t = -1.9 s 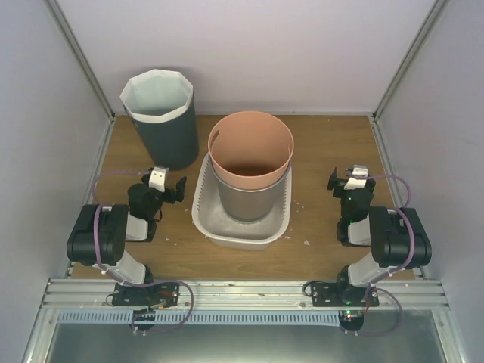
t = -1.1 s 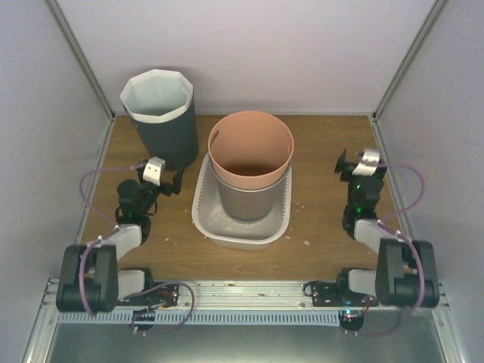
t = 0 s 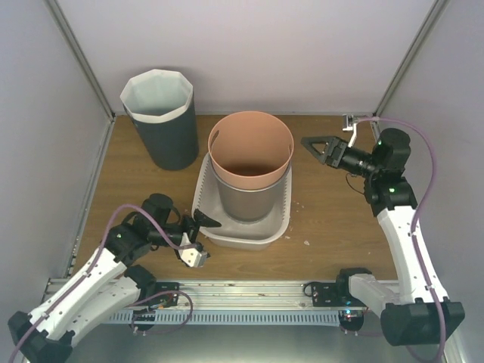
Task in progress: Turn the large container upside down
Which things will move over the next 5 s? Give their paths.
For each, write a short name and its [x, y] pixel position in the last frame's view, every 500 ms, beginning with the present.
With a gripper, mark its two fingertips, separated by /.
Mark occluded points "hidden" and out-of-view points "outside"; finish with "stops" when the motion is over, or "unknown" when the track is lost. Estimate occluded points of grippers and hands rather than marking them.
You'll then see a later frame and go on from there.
salmon plastic bin: [250, 163] [250, 162] [251, 161] [246, 157] [246, 146] [247, 131] [253, 96] [298, 57] [402, 52] [426, 107] [413, 133]
silver mesh bin: [249, 176] [249, 176] [250, 174] [246, 172] [250, 166] [256, 162] [267, 153] [276, 139] [278, 132] stops
white plastic tub: [243, 197] [243, 197] [244, 196] [245, 195] [250, 193] [254, 191] [261, 179] [271, 162] [272, 156] [273, 154] [273, 151]
robot's left gripper: [220, 224]/[209, 254] [231, 220]/[220, 244] [232, 221]/[222, 242] [236, 223]/[224, 242] [239, 219]/[226, 237] [239, 217]/[226, 235] [249, 201]/[237, 221] [264, 181]/[258, 205] [262, 173]/[257, 197] [260, 170]/[257, 194] [258, 166]/[256, 191]
robot's right gripper: [302, 140]/[307, 143] [298, 148]/[298, 157] [287, 150]/[287, 160] [281, 137]/[280, 149] [261, 129]/[256, 143] [265, 107]/[259, 118] [272, 74]/[269, 76] [295, 49]/[293, 50] [369, 42]/[373, 42] [355, 106]/[361, 106] [341, 150]/[346, 149]

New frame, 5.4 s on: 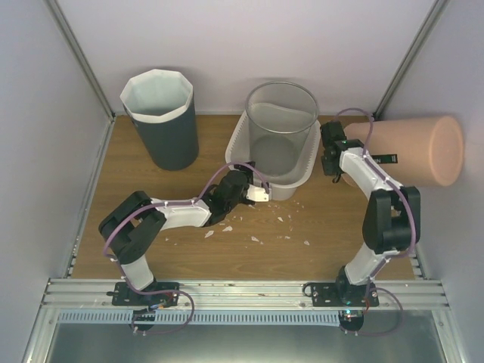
salmon plastic bin: [403, 152] [400, 153] [395, 150] [388, 146] [381, 139] [371, 135] [357, 137] [344, 141] [342, 138] [356, 127] [366, 117]
silver mesh bin: [280, 128] [279, 125] [273, 123] [266, 121] [261, 119] [258, 118] [256, 117] [260, 111] [271, 97] [268, 105] [259, 116]
white plastic tub: [273, 150] [272, 147] [265, 144] [257, 141] [252, 139] [249, 138] [247, 136] [249, 133] [256, 126] [255, 132] [253, 138]
robot's left gripper: [252, 162]/[254, 187] [232, 153]/[237, 177] [221, 146]/[228, 170] [220, 145]/[227, 169] [220, 146]/[229, 170] [221, 149]/[229, 173] [220, 148]/[228, 172] [219, 147]/[227, 171] [233, 107]/[244, 134] [233, 130]/[240, 158] [229, 141]/[237, 170]
robot's right gripper: [341, 167]/[346, 166] [339, 173]/[344, 172] [324, 179]/[341, 173] [316, 181]/[337, 172] [315, 174]/[335, 165] [311, 171]/[331, 163] [299, 177]/[320, 169] [280, 201]/[304, 192] [302, 207]/[330, 208] [320, 186]/[347, 190] [337, 170]/[363, 171]

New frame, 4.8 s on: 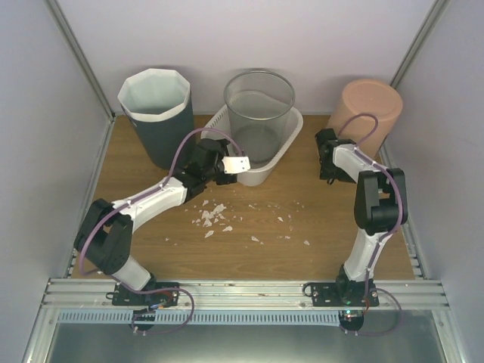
salmon plastic bin: [365, 121] [368, 109] stops
silver mesh bin: [259, 116] [259, 116] [259, 116] [259, 116] [259, 116] [263, 115] [261, 110] [258, 102] [256, 93] [299, 119] [298, 166]
robot's left gripper: [229, 142]/[236, 170] [229, 143]/[237, 173] [252, 116]/[255, 148] [271, 109]/[267, 134] [261, 120]/[257, 135] [258, 125]/[255, 134] [252, 135]/[251, 138] [245, 137]/[245, 139] [251, 125]/[251, 127] [261, 134]/[262, 137] [259, 169]/[259, 170]
robot's right gripper: [334, 176]/[360, 179] [343, 156]/[369, 155] [333, 153]/[361, 153] [332, 143]/[362, 145] [326, 153]/[355, 154] [325, 152]/[355, 153] [325, 152]/[355, 153] [329, 144]/[360, 145] [347, 124]/[378, 126] [383, 112]/[425, 123] [376, 130]/[414, 143]

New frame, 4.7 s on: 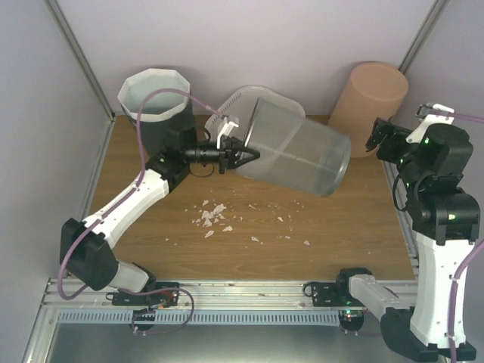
silver mesh bin: [292, 147] [302, 178] [327, 185] [352, 191] [367, 199] [369, 206] [366, 206] [363, 205] [364, 204] [370, 201] [373, 193]
robot's left gripper: [258, 153]/[259, 155] [266, 174]/[266, 175] [298, 191]/[298, 191] [316, 174]/[316, 173] [336, 183]/[336, 182] [335, 185]/[334, 184] [330, 198]/[329, 194] [320, 216]/[320, 208] [317, 224]/[318, 216] [306, 237]/[309, 230] [310, 219]/[317, 219]
robot's right gripper: [377, 120]/[417, 133] [376, 134]/[413, 148] [379, 141]/[413, 159] [376, 138]/[410, 158] [373, 138]/[407, 157] [369, 141]/[402, 160] [358, 148]/[390, 166] [350, 155]/[380, 172] [336, 182]/[361, 199] [329, 194]/[353, 211] [329, 201]/[354, 218]

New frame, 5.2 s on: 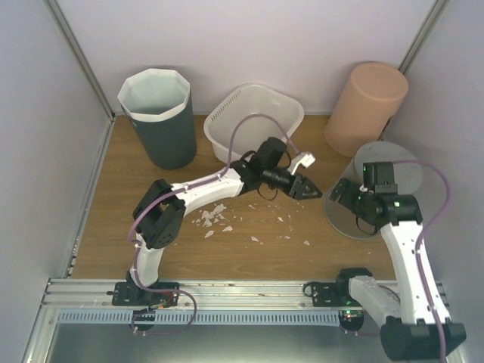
silver mesh bin: [374, 189] [383, 169] [391, 160] stops
white plastic tub: [254, 129] [254, 129] [254, 129] [252, 129] [253, 128] [257, 126] [260, 126] [261, 128] [264, 134] [282, 181] [298, 180]
robot's left gripper: [313, 191]/[320, 195] [300, 117]/[316, 138] [280, 127]/[295, 150] [268, 127]/[282, 148] [272, 145]/[276, 154] [272, 145]/[278, 162] [279, 146]/[281, 159] [271, 141]/[272, 144] [270, 142]/[271, 145] [270, 162]/[270, 165] [272, 162]/[272, 163]
robot's right gripper: [334, 191]/[361, 208] [345, 171]/[373, 186] [362, 157]/[391, 172] [341, 148]/[367, 161] [329, 137]/[357, 149] [327, 143]/[356, 155] [327, 146]/[355, 158] [326, 148]/[354, 160] [338, 132]/[368, 145] [346, 124]/[377, 137] [344, 127]/[375, 140]

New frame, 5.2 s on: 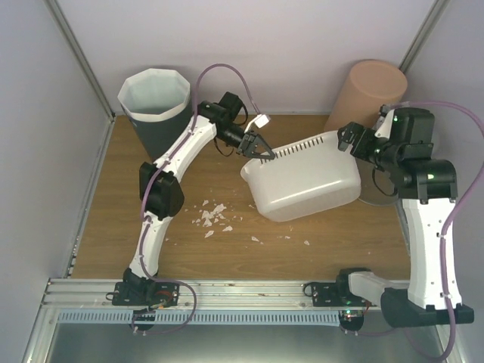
salmon plastic bin: [365, 107] [365, 107] [365, 107] [365, 107] [365, 107] [365, 107] [367, 106] [376, 103] [380, 102] stops
white plastic tub: [302, 176] [303, 177] [299, 183] [296, 188] [296, 189] [296, 188] [299, 172] [304, 142] [306, 135] stops
robot's left gripper: [275, 159]/[274, 159] [261, 155]/[261, 155] [257, 182]/[258, 179] [251, 174]/[259, 170] [247, 144]/[259, 149] [232, 89]/[250, 109] [178, 65]/[208, 92] [171, 84]/[200, 110] [182, 93]/[208, 119] [213, 113]/[232, 138] [188, 107]/[211, 130]
robot's right gripper: [339, 131]/[370, 143] [328, 135]/[357, 145] [325, 134]/[354, 144] [310, 171]/[337, 177] [284, 205]/[310, 207] [252, 231]/[278, 231] [232, 189]/[259, 185] [251, 142]/[276, 140] [240, 132]/[268, 127] [280, 174]/[308, 169] [270, 170]/[296, 164]

